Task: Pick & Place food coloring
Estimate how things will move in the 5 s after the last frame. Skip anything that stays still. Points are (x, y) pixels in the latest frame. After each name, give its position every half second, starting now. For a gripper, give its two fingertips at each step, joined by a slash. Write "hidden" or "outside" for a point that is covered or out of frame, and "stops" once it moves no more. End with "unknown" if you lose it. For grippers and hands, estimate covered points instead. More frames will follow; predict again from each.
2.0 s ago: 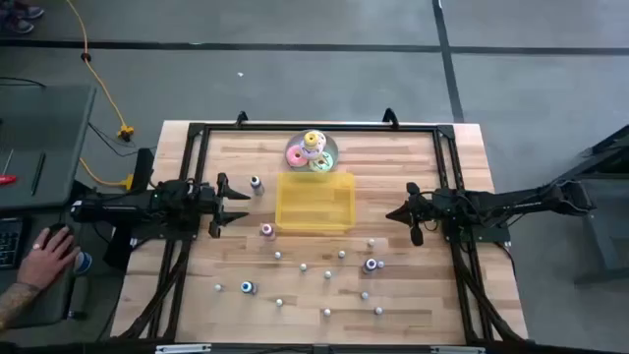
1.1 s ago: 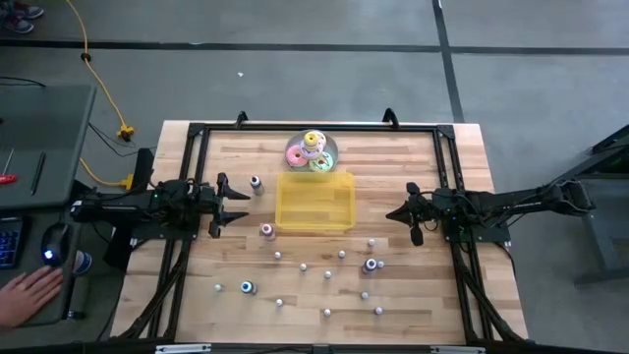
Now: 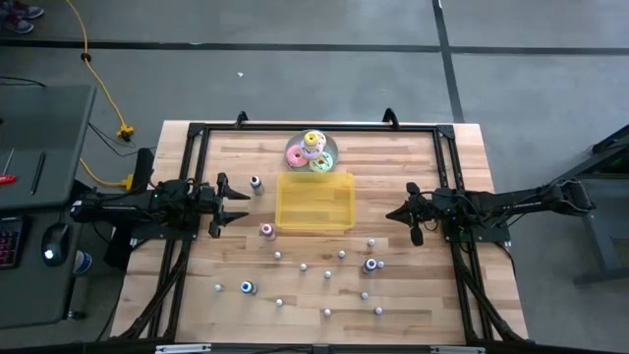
left gripper: (251, 198)/(250, 213) (251, 198)/(250, 213) (251, 198)/(250, 213) (251, 198)/(250, 213) (251, 198)/(250, 213) (251, 197)/(249, 211) (245, 195)/(243, 208) (232, 191)/(230, 204) (233, 185)/(233, 199) (250, 179)/(249, 193) (252, 173)/(252, 188)

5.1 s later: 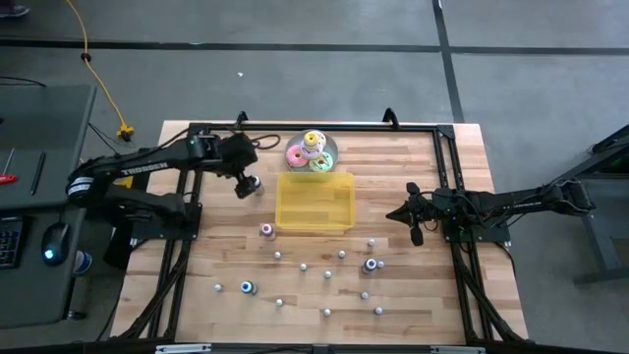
black food coloring bottle: (257, 185) hidden hidden hidden hidden hidden hidden hidden hidden (228, 220) (256, 213)
left gripper: (253, 172)/(253, 187) (258, 174)/(258, 189) (257, 178)/(258, 192) (256, 179)/(258, 192) (256, 181)/(258, 190) (255, 182)/(258, 190) (253, 180)/(255, 188) (246, 185)/(245, 193) (237, 195)/(233, 203) (229, 205)/(221, 212) (254, 203)/(246, 210)

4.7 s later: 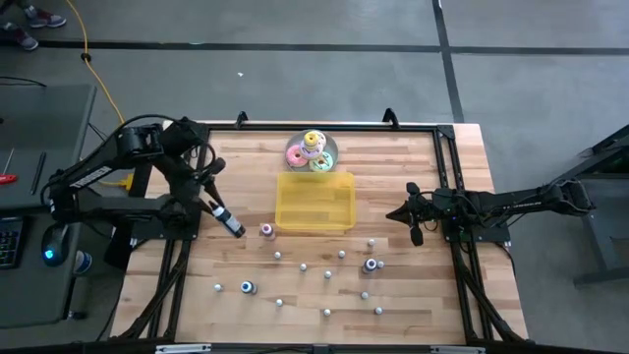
black food coloring bottle: (228, 220) (275, 208) (309, 193) (330, 180) hidden hidden hidden hidden hidden hidden (344, 182)
left gripper: (225, 209)/(216, 216) (273, 199)/(265, 206) (307, 186)/(303, 194) (329, 176)/(328, 184) (335, 179)/(334, 187) (339, 181)/(338, 189) (341, 179)/(340, 188) (342, 177)/(341, 187) (343, 175)/(341, 188) (342, 173)/(340, 188) (338, 171)/(336, 186)

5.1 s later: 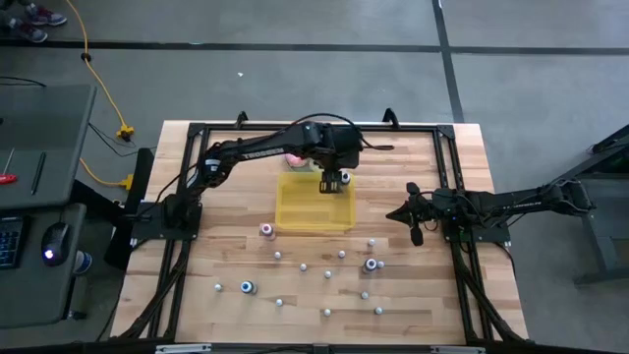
left gripper: (337, 170)/(335, 186) (322, 207)/(318, 222) (307, 244)/(300, 258) (317, 257)/(309, 271) (343, 254)/(336, 269) (370, 252)/(364, 266) (370, 255)/(364, 270) (370, 258)/(365, 273) stops

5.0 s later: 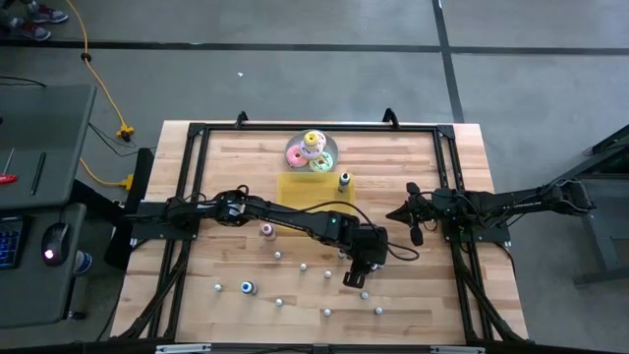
purple food coloring bottle: (370, 265) (370, 265) (361, 258) (340, 248) hidden hidden (330, 196) (337, 195) (341, 193) (345, 190) (346, 190)
left gripper: (370, 262)/(366, 270) (370, 262)/(366, 270) (361, 253)/(357, 262) (341, 243)/(335, 252) (316, 230)/(310, 238) (311, 220)/(305, 228) (328, 191)/(326, 200) (335, 190)/(333, 199) (340, 188)/(339, 197) (344, 185)/(343, 194) (346, 184)/(345, 195)

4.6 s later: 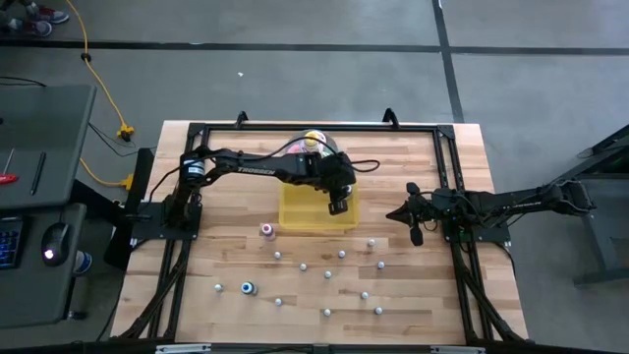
left gripper: (345, 185)/(344, 194) (346, 184)/(345, 195) (346, 183)/(345, 196) (347, 181)/(346, 196) (340, 174)/(338, 189) (304, 193)/(302, 210) (301, 215)/(297, 232) (320, 227)/(314, 244) (353, 234)/(347, 249) (372, 237)/(366, 251) (375, 238)/(370, 252)

